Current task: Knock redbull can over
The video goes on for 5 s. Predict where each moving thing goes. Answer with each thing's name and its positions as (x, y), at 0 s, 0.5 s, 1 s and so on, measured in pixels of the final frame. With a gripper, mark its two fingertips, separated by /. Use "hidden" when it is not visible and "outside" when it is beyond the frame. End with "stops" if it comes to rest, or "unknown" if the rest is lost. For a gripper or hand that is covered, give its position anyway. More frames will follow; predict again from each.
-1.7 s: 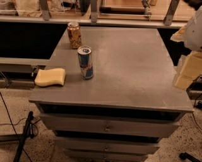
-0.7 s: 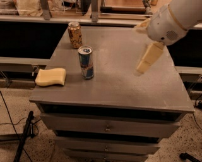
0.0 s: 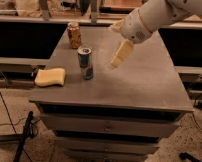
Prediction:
robot gripper: (110, 68)/(109, 28) (107, 71)/(107, 32) (100, 72)/(102, 33) (92, 72)/(95, 33) (83, 74)/(88, 37) (75, 76)/(82, 43) (74, 77)/(83, 45) (76, 77)/(85, 44) (79, 76)/(89, 40) (76, 68)/(82, 45) (74, 62)/(78, 47)

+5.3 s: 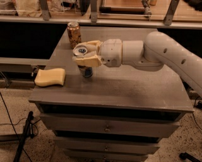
red bull can: (83, 61) (94, 50) (115, 36) (132, 42) (135, 54) (131, 64) (128, 68) (125, 69) (124, 73) (123, 75) (123, 75)
robot gripper: (73, 59)/(77, 47) (82, 49)/(84, 35) (101, 38)/(100, 24) (116, 47)/(115, 32) (119, 60)/(118, 45) (117, 70)/(116, 56) (114, 74)/(113, 60) (112, 76)/(111, 58) (113, 82)/(112, 51) (115, 86)/(114, 48) (121, 86)/(117, 47)

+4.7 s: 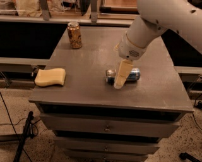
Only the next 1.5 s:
robot gripper: (117, 87)/(114, 48) (122, 86)/(118, 46) (129, 84)/(120, 44) (135, 82)/(121, 42)

